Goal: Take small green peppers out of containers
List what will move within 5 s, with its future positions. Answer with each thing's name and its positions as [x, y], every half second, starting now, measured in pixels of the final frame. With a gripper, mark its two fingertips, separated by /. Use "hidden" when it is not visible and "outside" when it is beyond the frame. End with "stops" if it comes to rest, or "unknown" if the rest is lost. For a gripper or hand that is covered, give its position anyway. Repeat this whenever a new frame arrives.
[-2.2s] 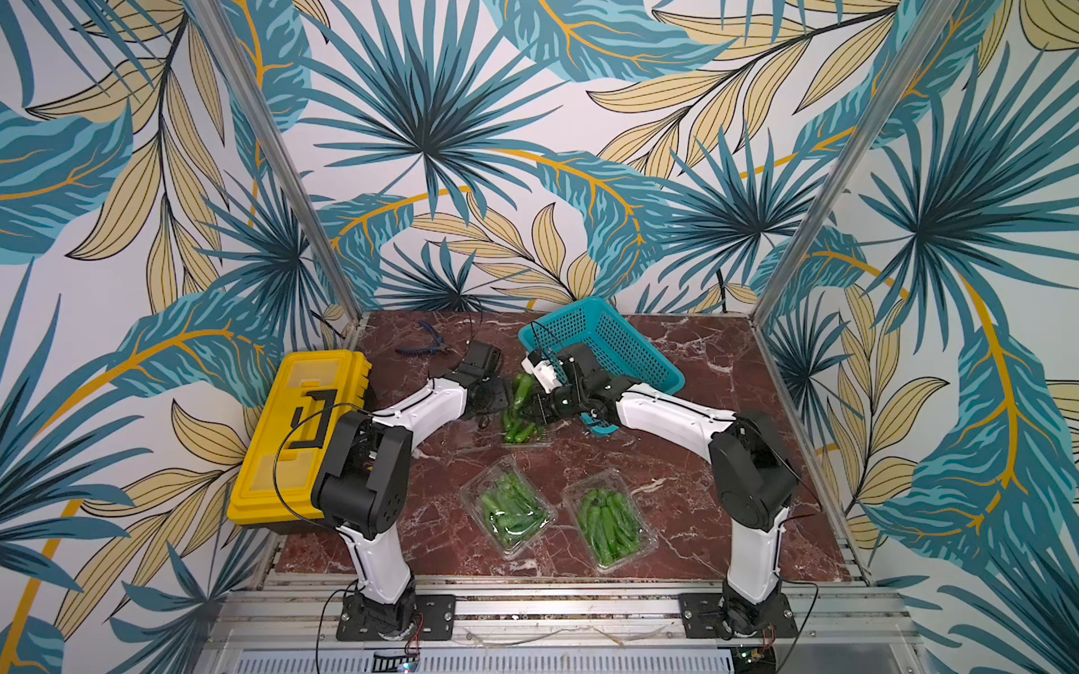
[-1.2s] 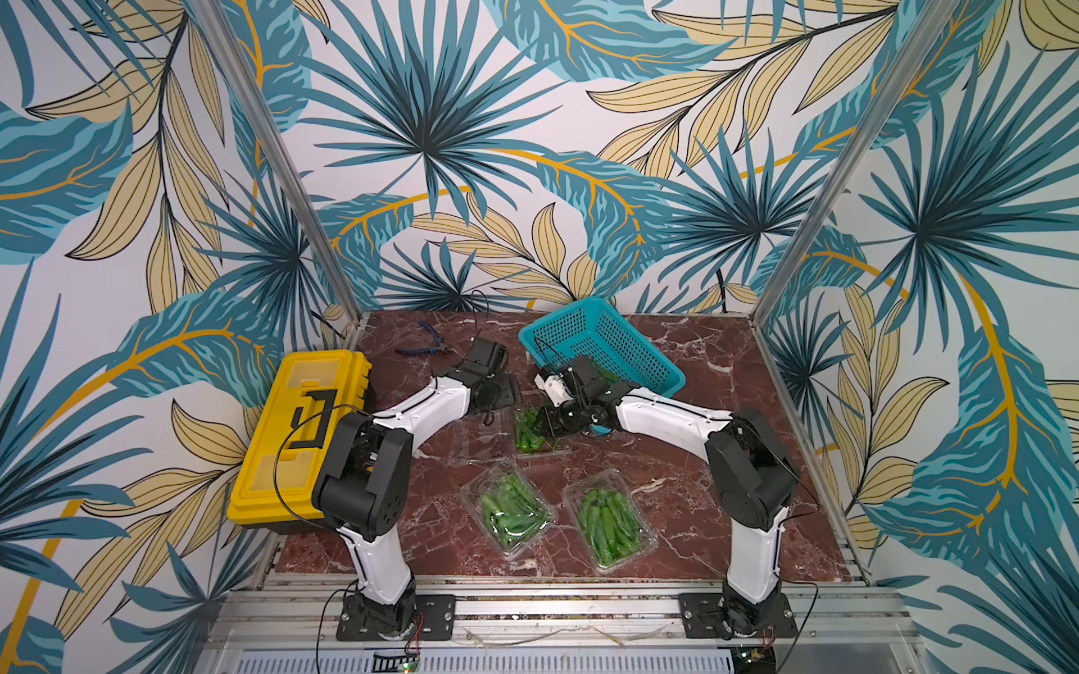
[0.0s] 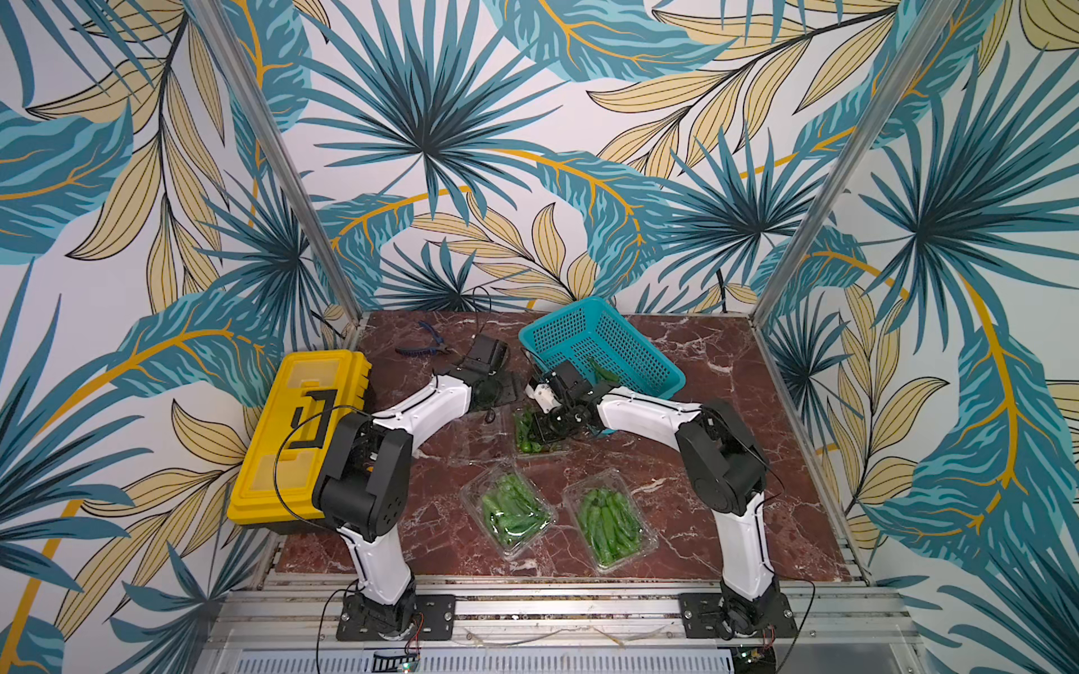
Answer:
left gripper: [509, 404]/[516, 398] [511, 396]/[518, 388] [556, 386]/[558, 371] [558, 406]/[564, 391] [541, 427]/[556, 413] [538, 425]/[549, 417] [539, 409]/[547, 404] [537, 399]/[543, 394] [547, 377]/[553, 372] [578, 335]/[583, 329] [591, 341]/[596, 327]
right gripper: [539, 440]/[533, 431] [541, 420]/[534, 411] [605, 396]/[604, 384] [605, 400]/[601, 386] [604, 401]/[600, 387] [602, 402]/[599, 389] [602, 403]/[599, 389] [600, 402]/[597, 389] [601, 403]/[598, 391] [609, 408]/[605, 394] [610, 409]/[607, 396]

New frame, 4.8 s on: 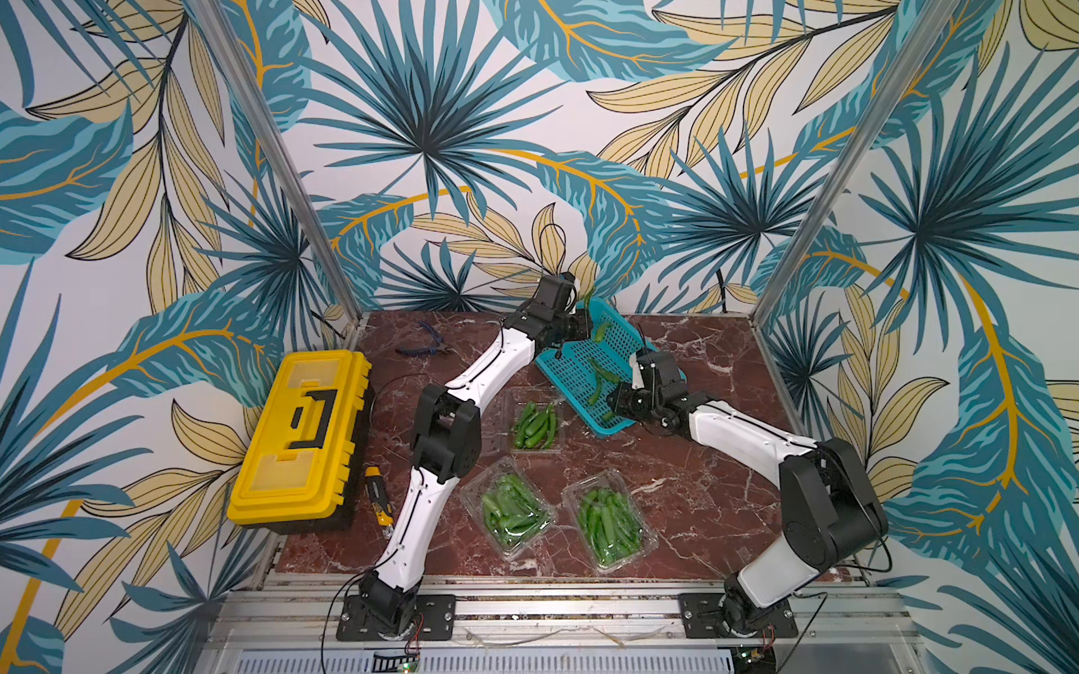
left gripper: [585, 337]/[590, 325] [600, 347]/[605, 330] [558, 340]/[560, 322] [501, 391]/[506, 379] [504, 396]/[509, 386] [508, 398]/[513, 389] [511, 400]/[516, 391] [520, 404]/[525, 395] [533, 410]/[538, 399] [546, 416]/[551, 403] [537, 432]/[549, 420]
right gripper: [610, 409]/[607, 396] [610, 409]/[607, 396] [563, 420]/[558, 403] [534, 433]/[524, 418] [536, 441]/[528, 431] [538, 436]/[531, 426] [539, 430]/[533, 420] [552, 424]/[548, 413] [574, 416]/[570, 406] [595, 409]/[591, 399] [603, 407]/[599, 395]

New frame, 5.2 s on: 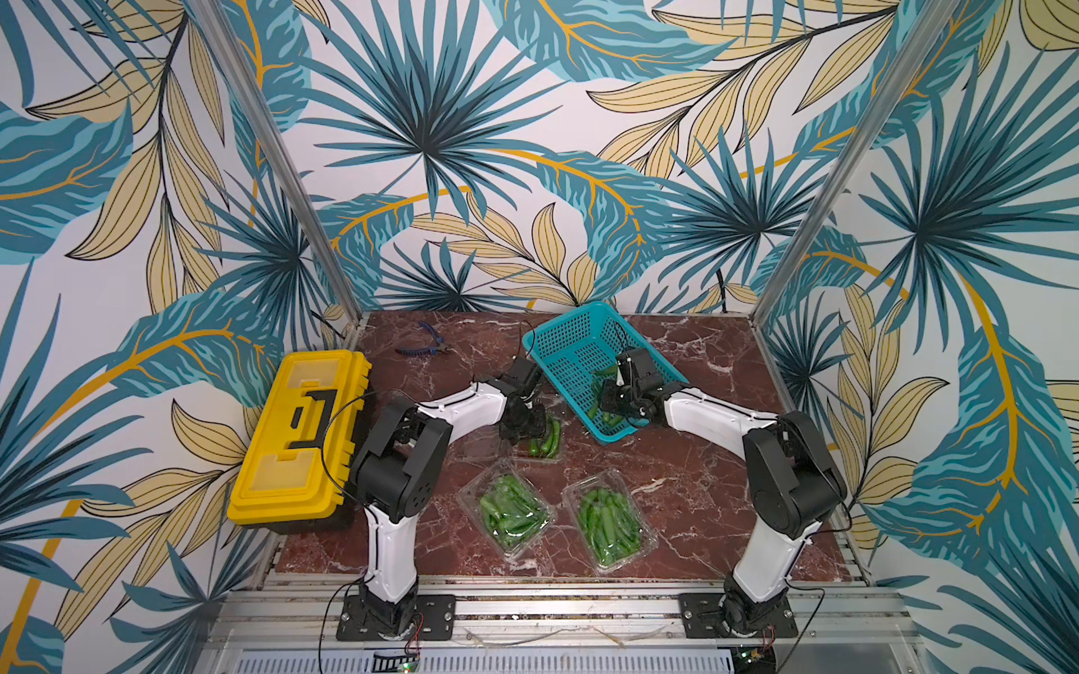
left gripper: [528, 441]/[545, 430] [528, 438]/[539, 431] [533, 427]/[542, 423] [533, 418]/[542, 413] [541, 393]/[547, 387] [577, 359]/[582, 348] [578, 355]/[582, 338] [516, 357]/[518, 340] [495, 398]/[500, 387] [499, 407]/[504, 397] [500, 409]/[506, 400]
right gripper: [602, 408]/[599, 394] [600, 406]/[597, 393] [599, 405]/[596, 391] [599, 404]/[595, 391] [604, 406]/[601, 393] [615, 409]/[611, 396] [608, 418]/[605, 403] [559, 429]/[553, 411] [529, 445]/[519, 431] stops

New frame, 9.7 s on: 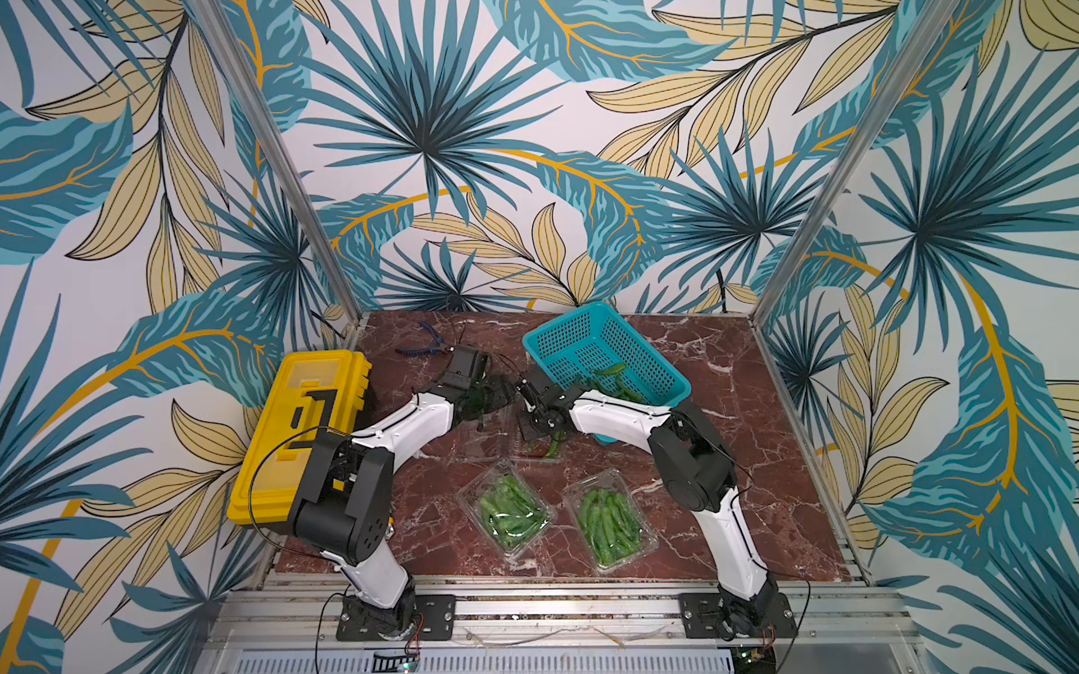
small green pepper: [555, 440] [555, 440] [555, 440] [555, 440] [553, 441] [541, 441] [557, 380] [588, 345] [614, 362] stops
left gripper: [507, 404]/[513, 396] [536, 404]/[539, 390] [558, 416]/[561, 400] [558, 429]/[564, 414] [554, 443]/[562, 431] [544, 444]/[552, 437] [560, 385]/[568, 378] [577, 341]/[585, 330] [560, 356]/[566, 340] [528, 392]/[531, 374] [519, 418]/[526, 405]
right gripper: [528, 440]/[521, 433] [576, 411]/[571, 402] [606, 400]/[602, 389] [610, 406]/[605, 394] [610, 406]/[605, 394] [610, 406]/[605, 394] [612, 407]/[607, 395] [615, 410]/[611, 398] [616, 415]/[612, 401] [612, 414]/[609, 400] [592, 420]/[587, 404]

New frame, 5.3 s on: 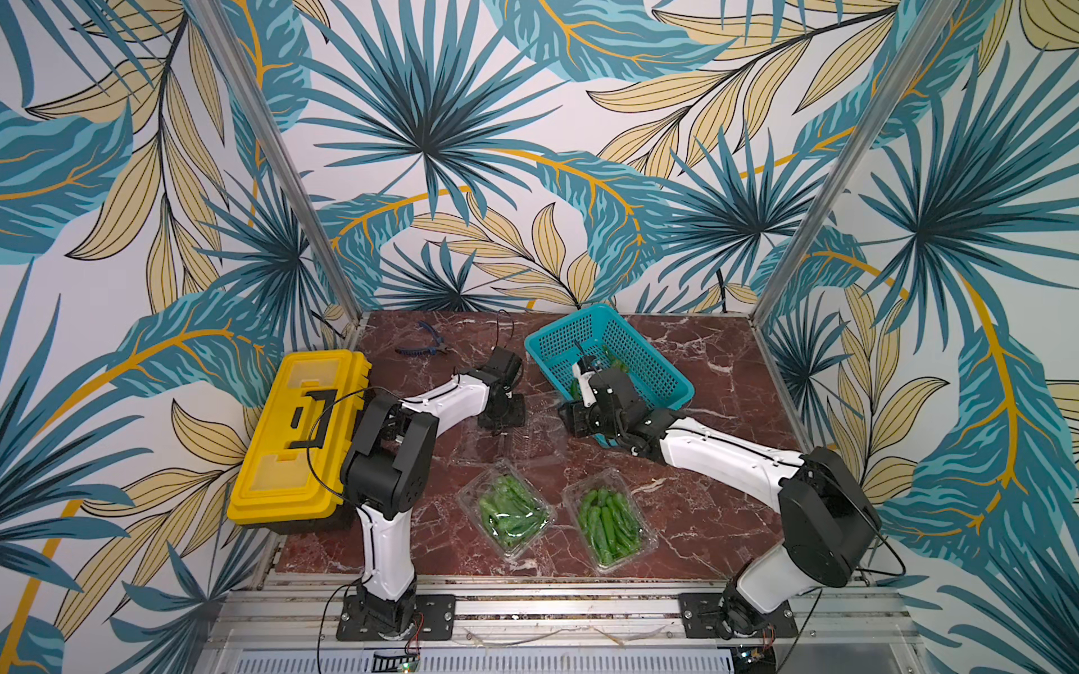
clear plastic clamshell container: [513, 438] [477, 409] [475, 406] [474, 403] [474, 403] [474, 403] [478, 392] [490, 366] [497, 362] stops
clear plastic clamshell container: [509, 507] [497, 514] [494, 520] [491, 526] [491, 526] [495, 522] [508, 495] [527, 438] stops
small green pepper: hidden [609, 386] [609, 386] [609, 386] [609, 386] [609, 386] [612, 382] [622, 374] [631, 367] stops
left gripper: [507, 430]/[519, 425] [492, 386]/[502, 381] [469, 405]/[480, 399] [451, 426]/[462, 419] [452, 445]/[462, 436] [451, 442]/[461, 434] [463, 431]/[471, 422] [494, 413]/[499, 402] [513, 416]/[516, 403] [535, 413]/[537, 400] [546, 413]/[550, 403]
right gripper: [565, 430]/[558, 411] [529, 482]/[516, 468] [524, 492]/[510, 482] [516, 499]/[503, 493] [503, 499]/[493, 495] [499, 503]/[489, 500] [507, 481]/[497, 476] [538, 427]/[531, 418] [533, 414]/[528, 405] [545, 413]/[541, 403] [558, 413]/[555, 403]

